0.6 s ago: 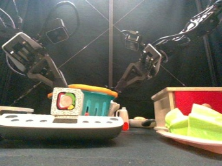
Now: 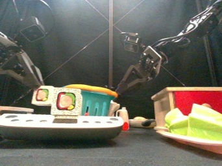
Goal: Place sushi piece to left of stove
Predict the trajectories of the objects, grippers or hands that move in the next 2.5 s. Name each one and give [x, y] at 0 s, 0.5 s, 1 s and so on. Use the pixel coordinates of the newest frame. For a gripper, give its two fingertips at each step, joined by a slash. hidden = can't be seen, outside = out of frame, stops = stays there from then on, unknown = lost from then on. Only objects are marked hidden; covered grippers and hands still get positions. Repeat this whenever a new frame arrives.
white toy sushi piece: [43, 96] [15, 106] [3, 116] [5, 119] [4, 121] hidden
left gripper: [37, 90]/[44, 89] [7, 99]/[17, 98] [0, 110]/[4, 109] [0, 113]/[6, 112] [0, 115]/[7, 115] [0, 116]/[7, 116]

